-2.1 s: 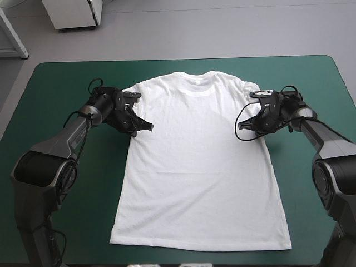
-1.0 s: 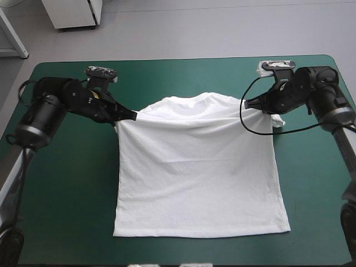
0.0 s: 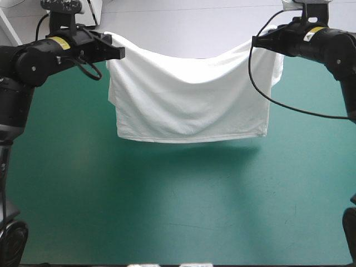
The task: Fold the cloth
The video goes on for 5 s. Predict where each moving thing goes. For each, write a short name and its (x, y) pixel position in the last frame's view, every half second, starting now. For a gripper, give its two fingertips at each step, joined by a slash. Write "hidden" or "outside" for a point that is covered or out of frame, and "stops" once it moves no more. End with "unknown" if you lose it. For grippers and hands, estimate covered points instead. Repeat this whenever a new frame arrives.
white T-shirt: (192, 95) (195, 104) (198, 113) (199, 129) (198, 151) (199, 157) stops
left gripper: (108, 46)/(109, 43) (118, 77)/(119, 74) (127, 108)/(128, 105) (131, 151)/(133, 148) (126, 193)/(128, 190) (123, 193)/(125, 190) (125, 175)/(128, 172) (128, 157)/(130, 154) (136, 155)/(138, 153) (145, 156)/(147, 153) (154, 156)/(156, 153)
right gripper: (267, 45)/(266, 41) (267, 79)/(266, 75) (267, 113)/(266, 110) (267, 154)/(266, 151) (269, 189)/(267, 186) (273, 194)/(270, 188) (276, 189)/(272, 175) (279, 184)/(274, 162) (280, 183)/(274, 160) stops

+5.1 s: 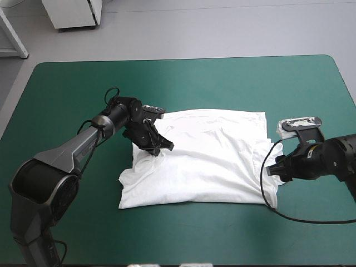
left gripper: (156, 156)/(159, 154) (161, 157)/(161, 145) (154, 145)/(151, 128) (148, 144)/(144, 127) (144, 143)/(139, 128) (141, 142)/(134, 128) (139, 141)/(130, 129) (133, 141)/(123, 129) (123, 155)/(112, 144) (122, 190)/(115, 177) (129, 205)/(131, 188)
right gripper: (282, 181)/(276, 158) (282, 170)/(278, 148) (272, 165)/(270, 146) (269, 166)/(272, 153) (264, 159)/(265, 149) (259, 151)/(259, 146) (253, 152)/(251, 149) (247, 154)/(245, 147) (260, 154)/(257, 138) (287, 169)/(280, 145) (292, 185)/(286, 161)

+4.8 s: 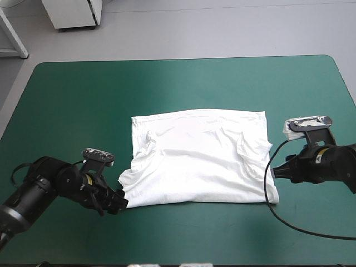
white T-shirt: (199, 158) (199, 158) (199, 158) (199, 158) (199, 158) (199, 158) (198, 152) (198, 147) (196, 147) stops
left gripper: (126, 207)/(123, 192) (132, 204)/(136, 186) (134, 203)/(139, 189) (135, 200)/(138, 196) (135, 201)/(137, 198) (132, 201)/(134, 198) (127, 178)/(129, 175) (124, 159)/(126, 155) (127, 153)/(129, 150) (128, 150)/(131, 143) (125, 150)/(132, 134)
right gripper: (292, 182)/(286, 158) (290, 189)/(284, 166) (284, 197)/(279, 175) (273, 204)/(268, 184) (267, 201)/(265, 187) (267, 190)/(265, 186) (263, 166)/(262, 162) (259, 144)/(259, 141) (257, 137)/(256, 134) (256, 134)/(255, 126) (261, 138)/(258, 118)

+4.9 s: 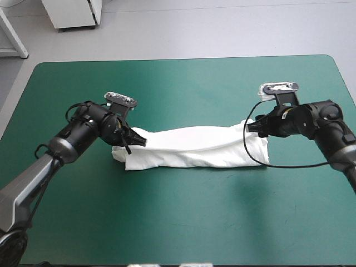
white T-shirt: (194, 147) (194, 147) (194, 147) (194, 147) (194, 147) (194, 147) (194, 147) (193, 147) (193, 146) (191, 143) (185, 143)
left gripper: (127, 150)/(133, 136) (128, 149)/(133, 126) (166, 151)/(162, 132) (180, 147)/(181, 131) (190, 140)/(190, 133) (194, 150)/(196, 146) (195, 150)/(197, 146) (195, 150)/(197, 146) (195, 150)/(197, 147) (183, 142)/(185, 138) (148, 116)/(150, 111)
right gripper: (259, 137)/(256, 118) (280, 147)/(277, 124) (297, 156)/(294, 132) (298, 147)/(298, 125) (277, 137)/(282, 119) (261, 141)/(272, 140) (255, 147)/(268, 149) (251, 147)/(258, 146) (251, 142)/(253, 139) (248, 132)/(249, 129) (229, 128)/(230, 125)

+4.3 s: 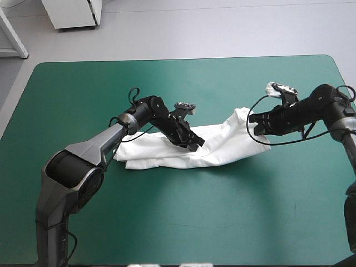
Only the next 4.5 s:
white T-shirt: (194, 144) (187, 143) (181, 142) (174, 141) (163, 145) (161, 147) (161, 147) (161, 147) (159, 149) (181, 142)
left gripper: (195, 151)/(197, 147) (161, 125)/(162, 121) (126, 100)/(127, 94) (91, 75)/(92, 67) (66, 76)/(66, 68) (63, 76)/(64, 68) (70, 81)/(70, 72) (82, 84)/(83, 75) (92, 85)/(92, 77) (96, 86)/(97, 78)
right gripper: (255, 134)/(256, 131) (236, 130)/(237, 126) (217, 125)/(217, 122) (198, 121)/(198, 117) (155, 136)/(156, 133) (144, 131)/(152, 128) (185, 130)/(195, 126) (193, 142)/(204, 140) (185, 149)/(189, 147) (208, 143)/(210, 140)

